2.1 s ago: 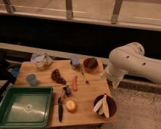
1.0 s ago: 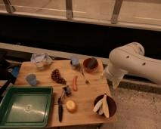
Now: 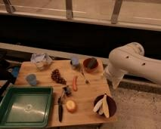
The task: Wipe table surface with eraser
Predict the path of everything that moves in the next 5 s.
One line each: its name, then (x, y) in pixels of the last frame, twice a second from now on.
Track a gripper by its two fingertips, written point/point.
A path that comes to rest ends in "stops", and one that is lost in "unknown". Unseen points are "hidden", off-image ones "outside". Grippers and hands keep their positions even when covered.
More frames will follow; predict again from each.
robot's right gripper: (100, 79)/(117, 88) (94, 71)/(111, 77) (92, 57)/(107, 62) (92, 56)/(107, 62) (95, 54)/(109, 60) (94, 56)/(107, 62) (90, 55)/(102, 61) (90, 55)/(102, 60) (90, 54)/(102, 59) (90, 55)/(101, 60) (90, 57)/(100, 62)

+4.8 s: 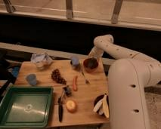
dark eraser: (92, 63) (92, 63) (92, 63) (91, 63) (91, 63) (92, 63) (92, 62) (92, 64) (94, 72) (96, 81) (97, 83)
robot's right gripper: (89, 56)/(100, 61) (90, 57)/(100, 63) (89, 57)/(98, 64) (89, 60)/(94, 63) (92, 62)/(93, 62) (93, 61)/(94, 62) (95, 59)/(95, 59) (94, 60)/(95, 61) (95, 71)/(96, 72) (99, 78)/(100, 78) (99, 79)/(100, 79)

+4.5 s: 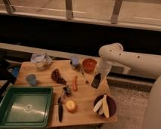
dark eraser: (96, 81) (97, 83) (98, 85) (98, 86) (97, 86) (95, 90) (95, 89) (96, 85) (96, 85) (96, 87) (100, 84)
robot's right gripper: (99, 78)/(100, 78) (99, 79)/(100, 79) (101, 84)/(102, 84) (101, 83)/(102, 84) (100, 83)/(100, 84) (97, 88)/(98, 88) (100, 87)/(101, 88) (101, 81)/(101, 81) (98, 82)/(99, 83) (96, 85)/(97, 85) (104, 81)/(104, 82)

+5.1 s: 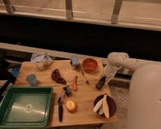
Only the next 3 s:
dark eraser: (101, 83) (101, 84) (101, 85) (101, 86) (99, 84) (97, 87) (100, 88)
robot's right gripper: (104, 80)/(104, 81) (100, 79)/(100, 80) (99, 85)/(99, 86) (105, 83)/(106, 84) (102, 81)/(102, 82) (98, 85)/(99, 86) (105, 84)/(106, 84)

